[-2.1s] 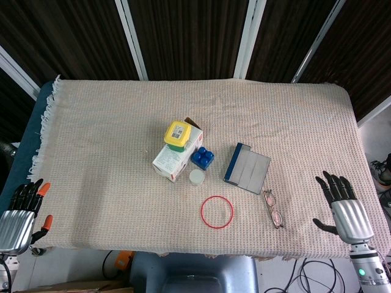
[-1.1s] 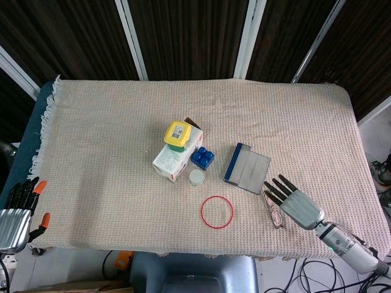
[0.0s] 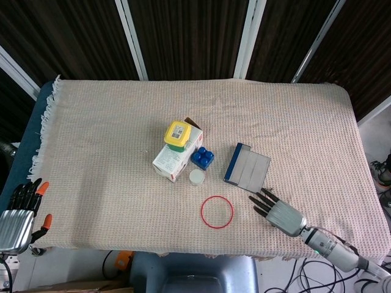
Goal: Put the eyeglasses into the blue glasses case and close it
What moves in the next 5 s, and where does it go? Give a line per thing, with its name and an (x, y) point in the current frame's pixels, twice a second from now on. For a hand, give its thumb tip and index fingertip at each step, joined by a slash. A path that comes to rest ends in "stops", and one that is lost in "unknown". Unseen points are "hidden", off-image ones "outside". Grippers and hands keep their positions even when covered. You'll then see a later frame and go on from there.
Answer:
thin-framed eyeglasses: (272, 208) (268, 203) (266, 201) (266, 201) (266, 201) (266, 201) (269, 191) (267, 173) (254, 165) (243, 166) (240, 167)
right robot hand: (266, 217)/(254, 207) (255, 211)/(241, 202) (257, 204)/(244, 196) (268, 200)/(262, 192) (264, 198)/(258, 190) (263, 198)/(257, 192) (266, 189)/(261, 184) (266, 172)/(262, 167) (252, 165)/(249, 160) (242, 166)/(237, 161) (241, 167)/(235, 160)

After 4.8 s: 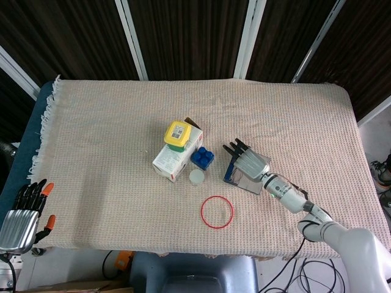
thin-framed eyeglasses: (240, 167) (239, 167) (239, 167) (239, 167) (238, 166) (233, 162) (231, 159) (234, 160) (245, 172) (250, 179) (249, 179)
blue folding glasses case: (247, 168) (247, 168) (247, 168) (247, 168) (246, 168) (241, 164) (237, 161) (239, 162) (250, 173) (251, 178) (249, 178)
right robot hand: (239, 167)/(233, 162) (244, 167)/(237, 157) (267, 178)/(256, 162) (270, 186)/(258, 169) (263, 185)/(252, 171) (257, 180)/(249, 168) (250, 175)/(243, 163) (249, 177)/(241, 164) (258, 188)/(251, 178) (256, 189)/(250, 180) (250, 184)/(244, 174)

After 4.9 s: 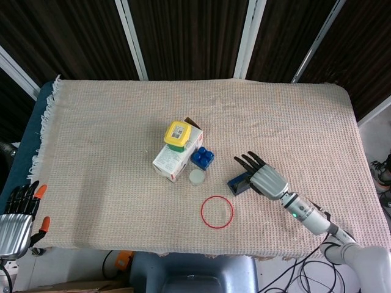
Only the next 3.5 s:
right robot hand: (250, 186)/(245, 176) (249, 179)/(239, 165) (255, 179)/(238, 156) (264, 191)/(245, 168) (254, 184)/(241, 168) (256, 185)/(237, 160) (283, 203)/(274, 167) (310, 211)/(312, 170)

